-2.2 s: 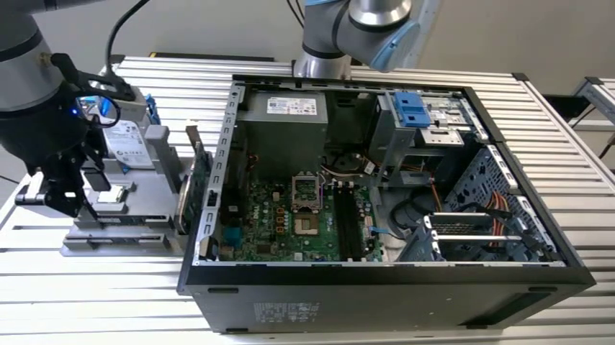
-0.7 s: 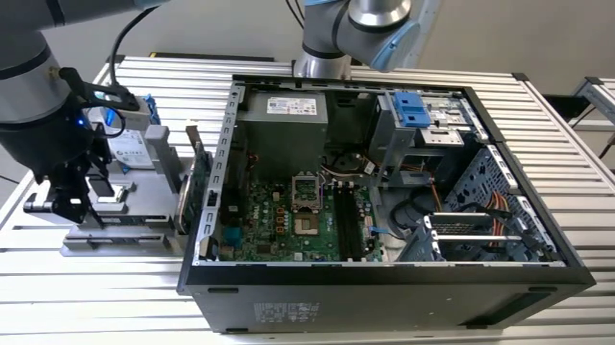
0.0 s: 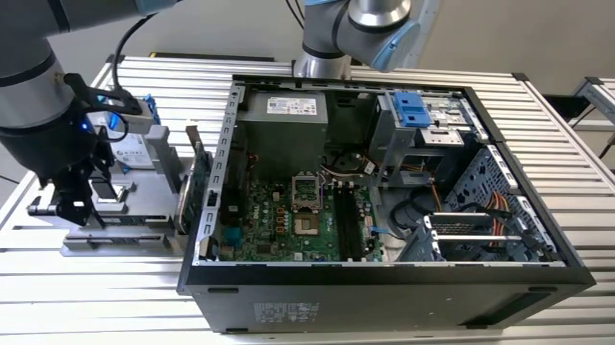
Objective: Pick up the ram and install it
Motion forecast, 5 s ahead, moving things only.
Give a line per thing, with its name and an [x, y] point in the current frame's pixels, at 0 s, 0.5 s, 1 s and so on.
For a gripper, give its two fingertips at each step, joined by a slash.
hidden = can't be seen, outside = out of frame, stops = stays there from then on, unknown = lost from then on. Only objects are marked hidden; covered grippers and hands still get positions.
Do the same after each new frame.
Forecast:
gripper: [111, 182]/[89, 235] [112, 185]/[90, 237] [113, 187]/[91, 240] [115, 189]/[93, 242] [116, 192]/[95, 244] [117, 194]/[97, 246] [119, 196]/[98, 247] [119, 198]/[99, 250] [120, 201]/[100, 252] stops

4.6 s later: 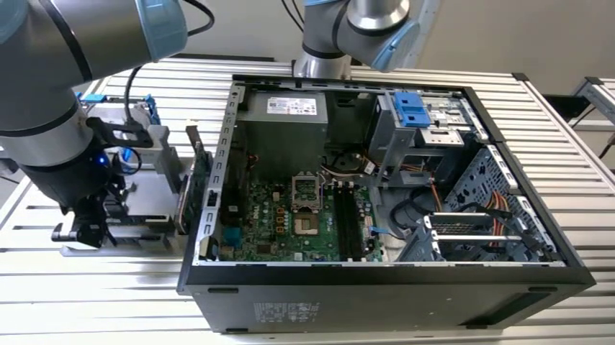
gripper: [121, 203]/[102, 254] [122, 204]/[103, 256] [123, 206]/[103, 258] [123, 208]/[104, 259] [124, 209]/[105, 260] [124, 210]/[106, 262] stops

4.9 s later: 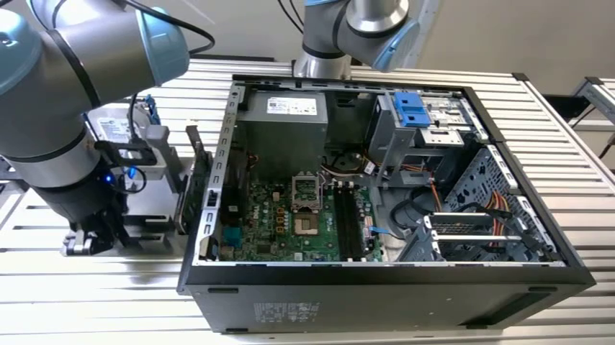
gripper: [126, 214]/[108, 265] [126, 215]/[108, 266] [126, 215]/[108, 266] [126, 215]/[108, 266] [120, 243]/[120, 243] stops

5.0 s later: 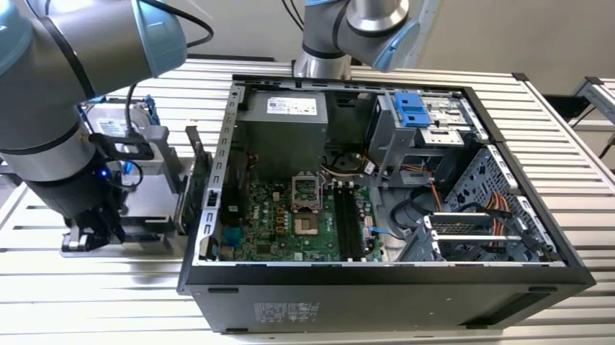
RAM stick: [111, 238] [110, 236] [109, 235] [108, 235] [108, 234] [107, 233] [106, 232] [105, 231] stops
gripper: [117, 240]/[117, 240] [116, 239]/[116, 239] [116, 238]/[116, 238] [115, 237]/[115, 237] [114, 236]/[114, 236] [114, 235]/[114, 235] [113, 234]/[113, 234] [112, 233]/[112, 233] stops

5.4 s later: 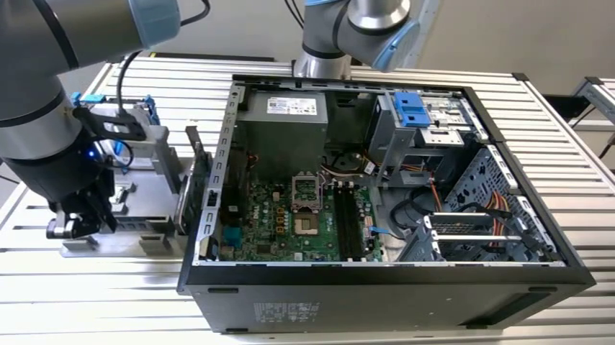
RAM stick: [101, 227] [100, 226] [98, 224] [97, 222] [96, 220] [95, 218] [93, 216] [92, 215] [91, 213] stops
gripper: [109, 229]/[109, 229] [108, 227]/[108, 227] [106, 226]/[106, 226] [105, 224]/[105, 224] [104, 223]/[104, 223] [103, 221]/[103, 221] [101, 218]/[101, 218] [100, 217]/[100, 217] [98, 215]/[98, 215] stops

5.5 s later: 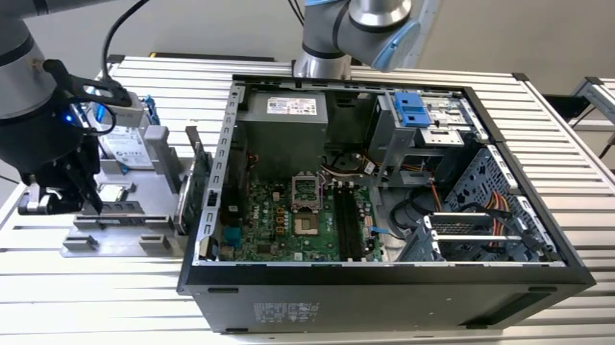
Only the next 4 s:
RAM stick: [87, 208] [86, 206] [85, 204] [83, 202] [82, 201] [81, 199] [80, 197] [78, 195] [77, 193]
gripper: [94, 209]/[94, 209] [93, 207]/[93, 207] [91, 206]/[91, 206] [90, 204]/[90, 204] [89, 203]/[89, 203] [88, 202]/[88, 202] [87, 201]/[87, 201] stops

